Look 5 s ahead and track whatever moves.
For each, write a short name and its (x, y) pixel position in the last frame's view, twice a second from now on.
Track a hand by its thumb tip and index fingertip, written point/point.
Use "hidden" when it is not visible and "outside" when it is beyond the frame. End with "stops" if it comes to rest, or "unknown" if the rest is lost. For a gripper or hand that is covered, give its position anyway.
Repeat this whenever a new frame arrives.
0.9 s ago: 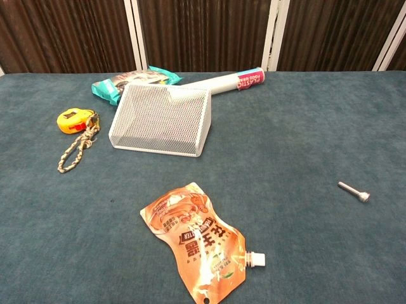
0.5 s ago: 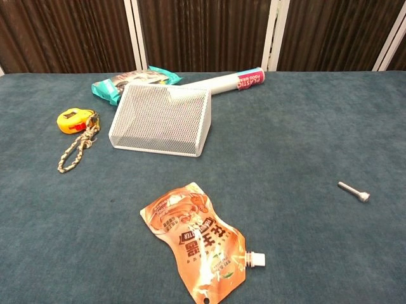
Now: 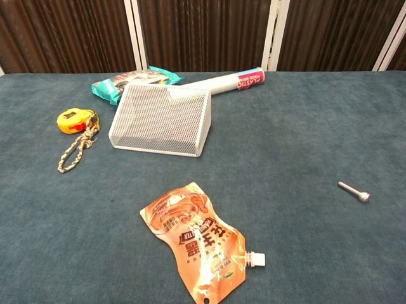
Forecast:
silver metal bolt: (355, 192) (355, 192) (355, 192) (355, 192) (355, 192) (356, 191) (355, 189) (353, 188) (352, 186) (352, 184) (356, 185)
right robot hand: outside (390, 176)/(376, 136) (367, 166)/(366, 153) (362, 185)/(358, 172) (360, 193)/(356, 179) (359, 197)/(354, 183) (354, 196)/(350, 184) (348, 193)/(346, 183) (345, 192)/(345, 181) (347, 191)/(346, 181) (350, 191)/(350, 180)

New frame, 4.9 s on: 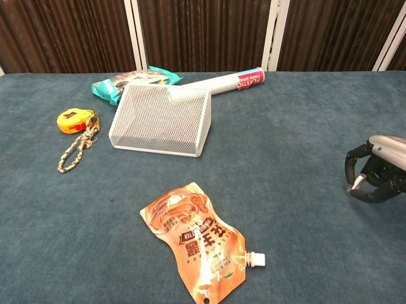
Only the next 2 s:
right robot hand: (350, 191)/(351, 182) (351, 191)/(342, 170) outside outside outside

